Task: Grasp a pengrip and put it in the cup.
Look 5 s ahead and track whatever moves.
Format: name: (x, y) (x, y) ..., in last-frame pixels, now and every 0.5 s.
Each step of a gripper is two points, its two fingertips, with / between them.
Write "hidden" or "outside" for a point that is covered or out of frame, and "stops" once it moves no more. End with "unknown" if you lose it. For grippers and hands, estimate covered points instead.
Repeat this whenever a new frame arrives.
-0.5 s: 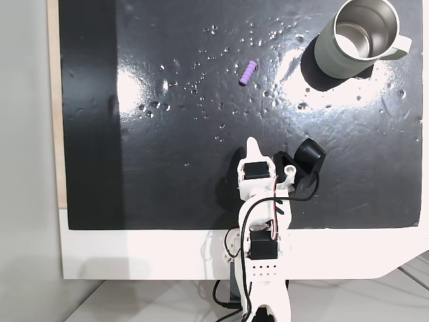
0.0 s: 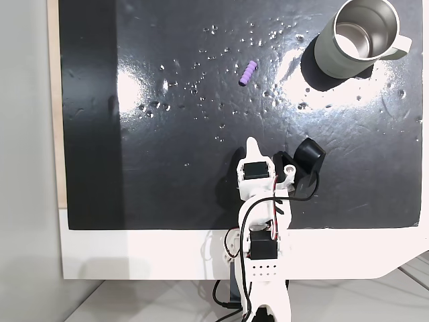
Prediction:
gripper: (258, 139)/(258, 139) (253, 130)/(253, 130) (244, 117)/(244, 117) (242, 111)/(242, 110) (254, 91)/(251, 88) (255, 80)/(236, 67) (264, 83)/(244, 71) (265, 77)/(249, 68) (265, 76)/(264, 76) (268, 81)/(267, 81) (336, 79)/(335, 78)

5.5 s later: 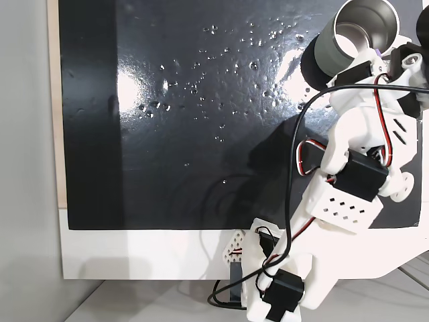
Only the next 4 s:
purple ribbed pen grip: (374, 56) hidden hidden hidden hidden hidden hidden hidden (347, 34)
gripper: (374, 51)/(374, 50) (391, 45)/(390, 44) (400, 37)/(400, 35) (410, 31)/(410, 30) (402, 35)/(401, 34) (420, 10)/(419, 9) outside outside outside

